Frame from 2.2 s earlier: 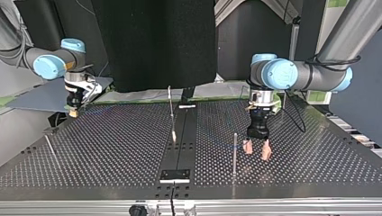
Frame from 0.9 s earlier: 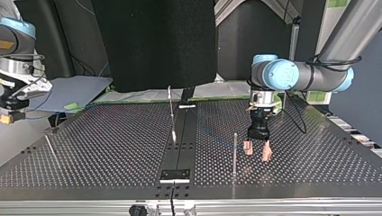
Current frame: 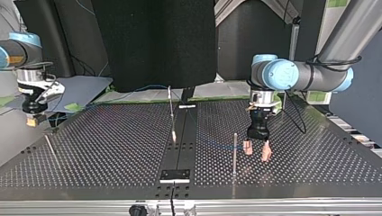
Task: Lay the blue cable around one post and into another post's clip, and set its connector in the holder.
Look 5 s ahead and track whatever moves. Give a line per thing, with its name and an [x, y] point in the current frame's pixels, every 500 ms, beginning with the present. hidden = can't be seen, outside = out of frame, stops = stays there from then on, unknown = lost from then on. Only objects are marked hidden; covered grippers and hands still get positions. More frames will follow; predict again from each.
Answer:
black cable connector: [40, 120] [50, 121] [48, 122] [52, 126] stops
robot's right gripper: [37, 119] [47, 119] [43, 121] [48, 125] stops

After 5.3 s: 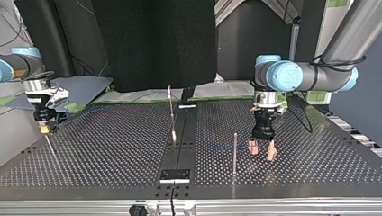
robot's left gripper: [262, 148] [262, 148] [263, 148] [263, 148] [263, 148] [263, 148] [263, 147] [262, 147] [263, 147] [259, 146] [254, 144]

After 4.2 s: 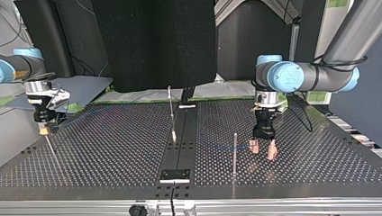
robot's left gripper: [262, 147] [255, 146] [252, 143] [252, 138] [255, 133] [265, 127] [264, 131] [250, 117] [248, 111] [249, 106] [250, 101]

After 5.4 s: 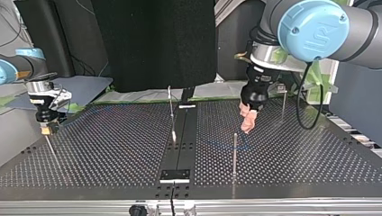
robot's left gripper: [248, 113] [251, 113] [251, 113] [255, 113] [255, 113] [255, 112] [253, 110] [233, 98] [211, 81] [215, 70] [225, 63]

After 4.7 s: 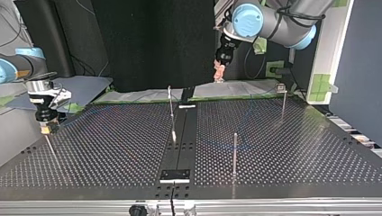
robot's left gripper: [219, 67] [229, 59] [232, 48] [233, 47] [232, 53] [231, 60] [231, 65] stops

